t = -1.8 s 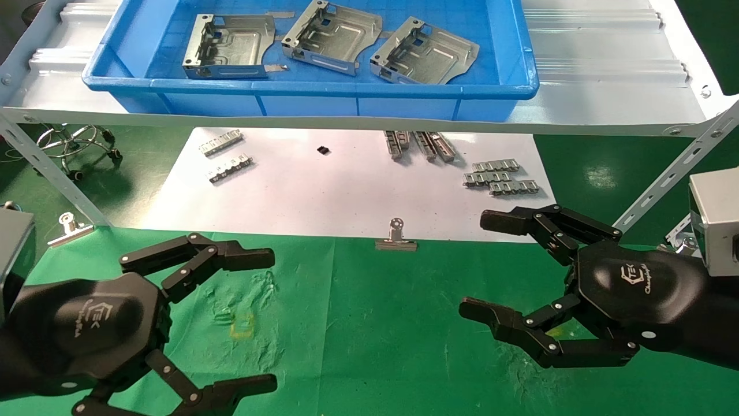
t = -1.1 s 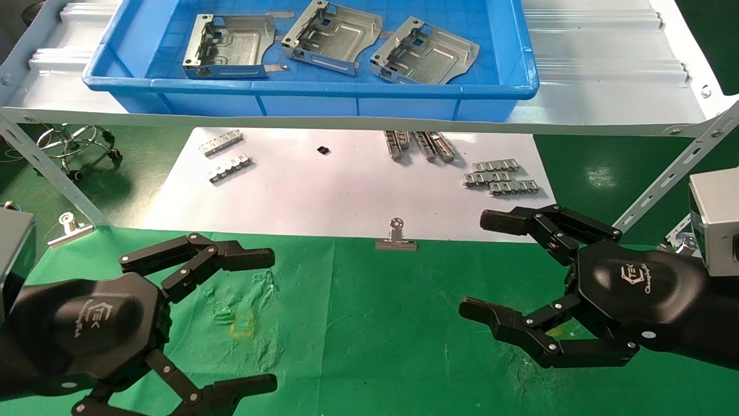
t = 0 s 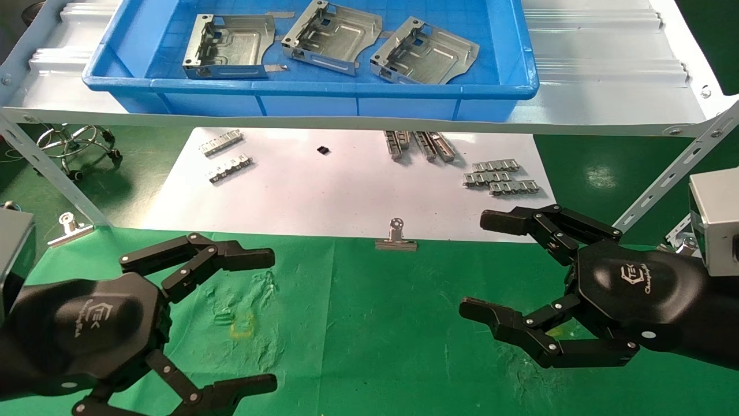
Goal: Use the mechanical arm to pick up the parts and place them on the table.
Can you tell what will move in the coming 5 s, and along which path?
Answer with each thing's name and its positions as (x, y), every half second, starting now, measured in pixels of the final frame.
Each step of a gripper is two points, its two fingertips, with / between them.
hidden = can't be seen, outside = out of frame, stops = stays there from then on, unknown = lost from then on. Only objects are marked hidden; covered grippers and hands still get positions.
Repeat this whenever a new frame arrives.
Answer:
silver metal bracket: (229, 46) (229, 46) (229, 46) (229, 46) (229, 46) (229, 46) (228, 46) (226, 46) (223, 43) (219, 30) (214, 16)
robot's left gripper: (273, 367)/(270, 264) (273, 367)/(270, 264) (275, 346)/(269, 249) (280, 251)/(261, 178) (262, 98)/(228, 53) (238, 37)/(199, 12) (220, 13)/outside (221, 20)/(179, 6) (224, 29)/(191, 18) (213, 29)/(195, 23) outside
robot's right gripper: (468, 298)/(482, 211) (468, 298)/(482, 211) (468, 298)/(481, 211) (465, 293)/(478, 213) (457, 274)/(466, 224) (454, 255)/(457, 238) (455, 249)/(456, 244) stops

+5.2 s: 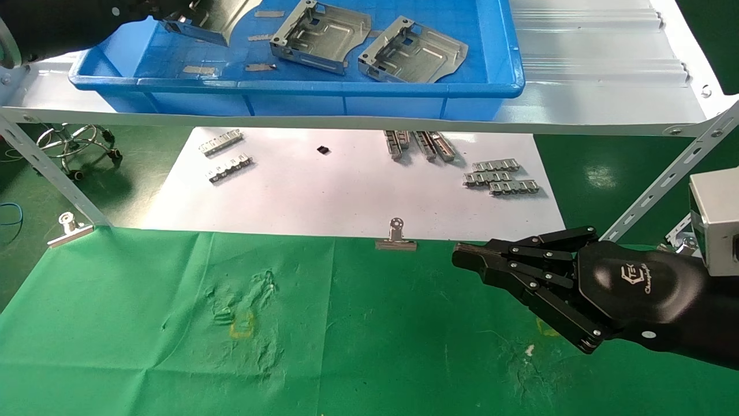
silver metal bracket: (212, 10) (222, 40) (223, 177) (196, 313) (202, 350) (224, 336) (234, 329) stops
robot's left gripper: outside outside (223, 115)/(220, 104) (214, 278)/(215, 267) (223, 315)/(224, 306) (242, 301)/(242, 293) (247, 298)/(247, 290) (245, 292)/(246, 281) (250, 295)/(249, 263) (261, 305)/(256, 249) (269, 314)/(262, 242)
robot's right gripper: (455, 249)/(456, 244) (455, 249)/(456, 244) (455, 249)/(456, 244) (455, 249)/(456, 244) (455, 249)/(456, 244) (455, 249)/(456, 244) (455, 249)/(456, 244) (455, 249)/(456, 244) (455, 249)/(456, 244) (454, 253)/(457, 240) (456, 271)/(464, 226)

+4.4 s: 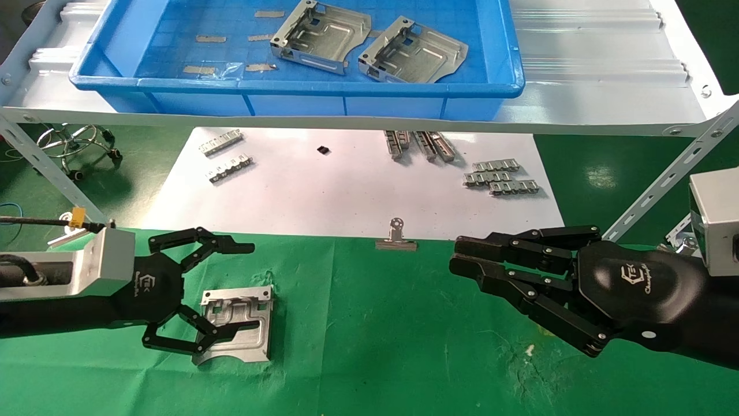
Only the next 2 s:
robot's left gripper: (259, 303)/(255, 251) (267, 312)/(261, 243) (273, 325)/(266, 244) (274, 356)/(270, 258) (272, 376)/(271, 268)
robot's right gripper: (454, 252)/(456, 242) (455, 266)/(462, 230) (462, 288)/(474, 216) (468, 297)/(481, 211) (468, 298)/(482, 211)

